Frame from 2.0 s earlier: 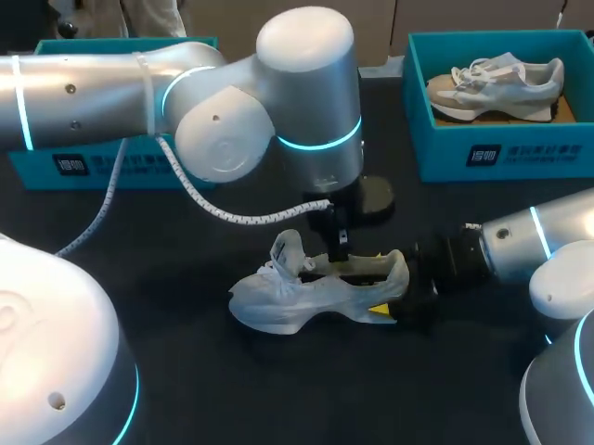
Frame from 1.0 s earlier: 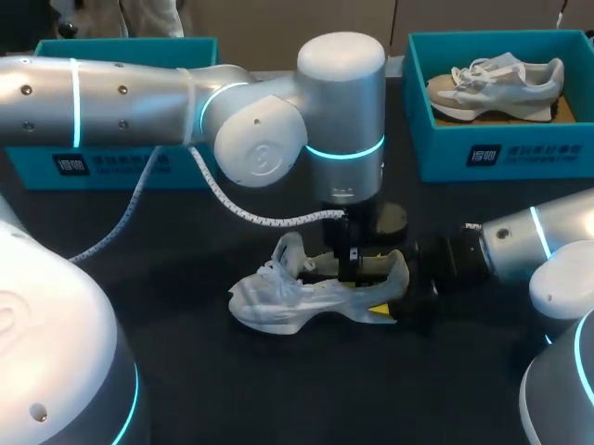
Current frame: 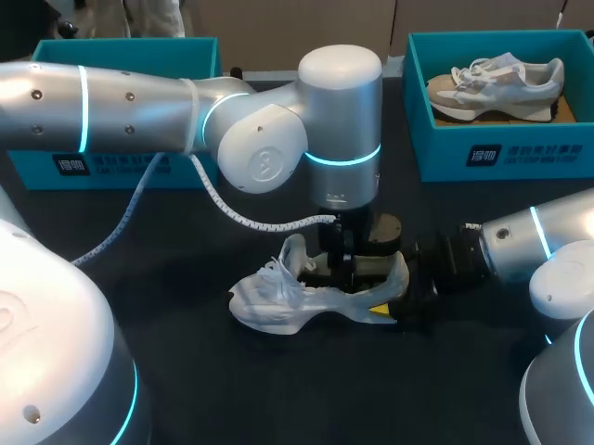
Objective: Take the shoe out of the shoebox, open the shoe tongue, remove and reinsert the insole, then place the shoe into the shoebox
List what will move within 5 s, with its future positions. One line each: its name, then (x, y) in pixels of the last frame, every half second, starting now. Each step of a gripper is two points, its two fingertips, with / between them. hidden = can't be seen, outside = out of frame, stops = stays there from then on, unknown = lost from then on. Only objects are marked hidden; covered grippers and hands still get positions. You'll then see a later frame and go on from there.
blue and black insole: (321, 292) (321, 292) (321, 292) (321, 292) (321, 289) (324, 286) (328, 281) stops
robot's left gripper: (345, 288)/(343, 299) (349, 286)/(345, 303) (347, 291)/(344, 301) (343, 293)/(343, 296) (328, 288)/(328, 289) (329, 280)/(328, 280) (349, 272)/(348, 272) (355, 262)/(353, 273) (358, 255)/(353, 284) (366, 258)/(367, 284) (365, 263)/(367, 284)

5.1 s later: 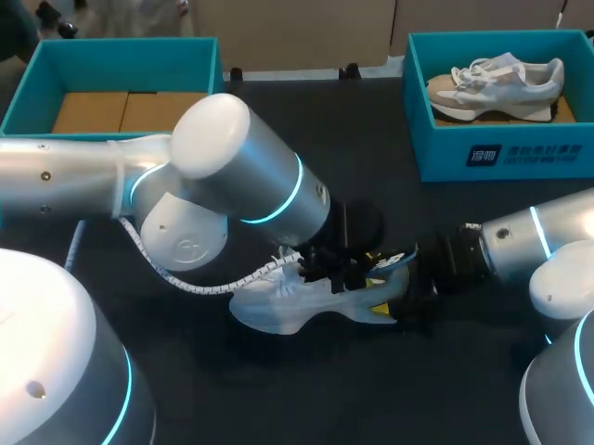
blue and black insole: (332, 281) (332, 281) (333, 279) (342, 273) (368, 241) (394, 199) (410, 174) (413, 164) (407, 157) (401, 149) (395, 148)
robot's left gripper: (365, 262)/(367, 284) (362, 261)/(363, 281) (365, 271)/(365, 274) (371, 258)/(371, 261) (392, 228)/(392, 231) (415, 183)/(415, 185) (430, 149)/(430, 150) (426, 148)/(426, 150) (434, 127)/(434, 128) (413, 104)/(413, 104) (397, 103)/(396, 102)

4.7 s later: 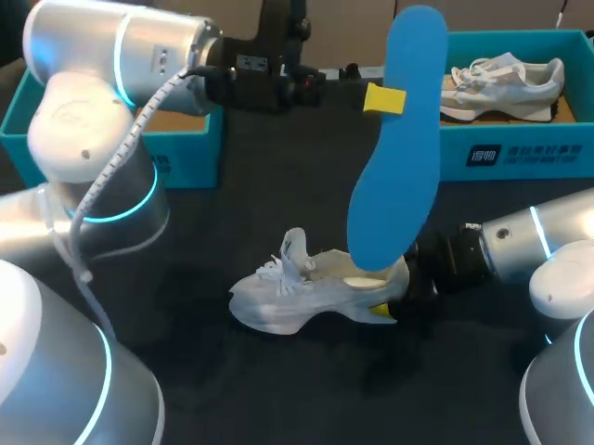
blue and black insole: (398, 146) (392, 150) (387, 157) (380, 172) (363, 172) stops
robot's left gripper: (404, 101)/(404, 101) (391, 103)/(390, 103) (383, 107)/(382, 107) (377, 112)/(376, 111) (363, 117)/(362, 117) stops
robot's right gripper: (371, 310)/(367, 275) (371, 310)/(367, 275) (371, 310)/(367, 275) (371, 310)/(367, 275) (371, 310)/(367, 275) (371, 310)/(367, 275) (371, 312)/(367, 273) (375, 312)/(372, 270) (384, 304)/(383, 260) (375, 296)/(377, 251) (372, 293)/(375, 248)

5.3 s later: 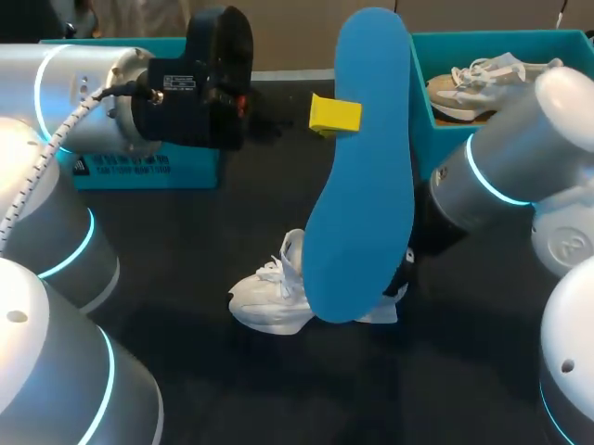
robot's right gripper: (373, 290)/(376, 245) (372, 289)/(374, 243) (365, 289)/(368, 243) (365, 288)/(367, 244) (365, 295)/(364, 253) (363, 295)/(363, 253) (362, 284)/(361, 241) (357, 275)/(356, 234) (347, 275)/(346, 254) (350, 275)/(350, 261) (349, 275)/(349, 274)

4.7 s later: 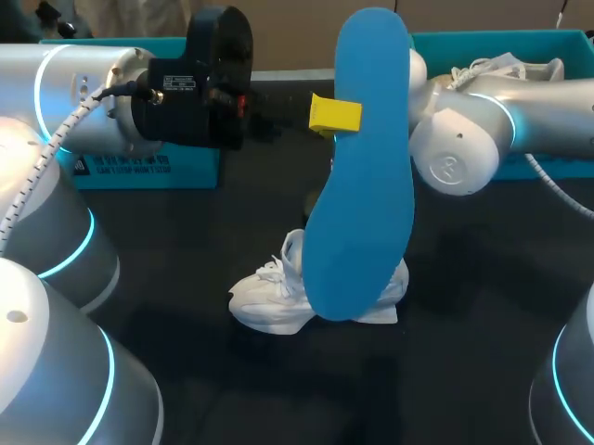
white sneaker: (318, 291) (322, 273) (327, 260) (333, 253) (340, 247) (339, 247) (329, 257) stops
robot's right gripper: (348, 274)/(348, 270) (351, 268)/(352, 267) (358, 267)/(359, 266) (362, 268)/(363, 267) (374, 260)/(375, 260) (358, 267)/(359, 267) (352, 281)/(354, 281) (339, 279)/(357, 279) (326, 245)/(366, 253) (344, 237)/(378, 248) (351, 208)/(374, 232)

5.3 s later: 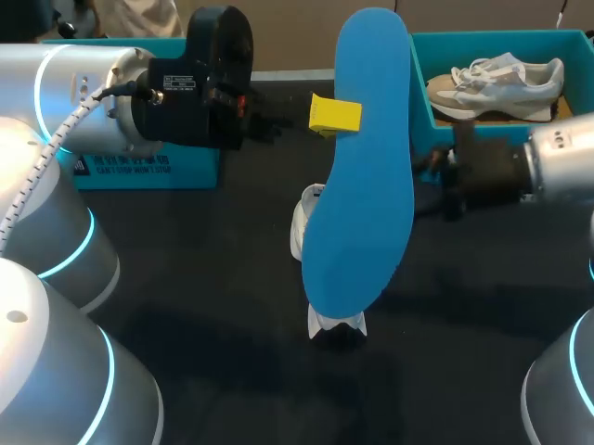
blue and black insole: (362, 172) (362, 172) (362, 172) (363, 173) (341, 179) (324, 181) (320, 182) (316, 193) (310, 211) (310, 206) (303, 208)
robot's left gripper: (362, 118)/(361, 117) (362, 118)/(361, 117) (362, 118)/(361, 117) (363, 119)/(362, 118) (336, 160)/(335, 161) (312, 179)/(311, 181) (315, 178)/(314, 181) (300, 205)/(299, 208) (296, 217)/(295, 219) (295, 224)/(294, 225) (290, 225)/(290, 226)
robot's right gripper: (363, 184)/(379, 214) (374, 167)/(378, 201) (381, 161)/(382, 199) (383, 158)/(384, 196) (383, 158)/(384, 196) (383, 158)/(384, 196) (382, 158)/(384, 196) (382, 158)/(384, 196) (383, 158)/(384, 196) (383, 158)/(384, 196) (376, 165)/(377, 205)

